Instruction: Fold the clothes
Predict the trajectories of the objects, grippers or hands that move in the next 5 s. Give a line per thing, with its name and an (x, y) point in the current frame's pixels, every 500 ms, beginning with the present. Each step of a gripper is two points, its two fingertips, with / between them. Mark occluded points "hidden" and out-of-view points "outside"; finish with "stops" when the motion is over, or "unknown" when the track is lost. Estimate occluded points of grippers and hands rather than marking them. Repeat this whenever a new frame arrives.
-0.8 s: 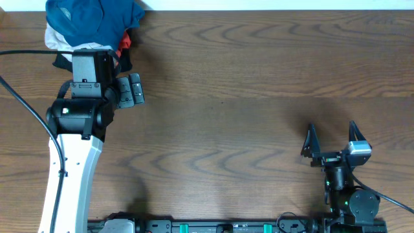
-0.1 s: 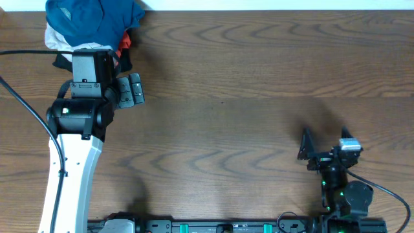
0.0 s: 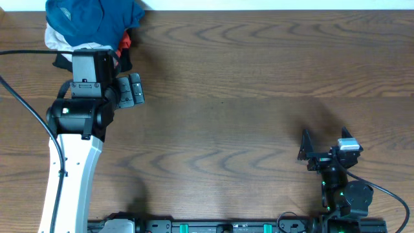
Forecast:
robot's left gripper: (100, 77)/(138, 73) (100, 77)/(138, 73) (100, 77)/(138, 73) (104, 82)/(141, 79) (108, 100)/(144, 98) (103, 122)/(140, 120) (100, 123)/(137, 121) (105, 122)/(143, 123) (112, 125)/(149, 128) stops

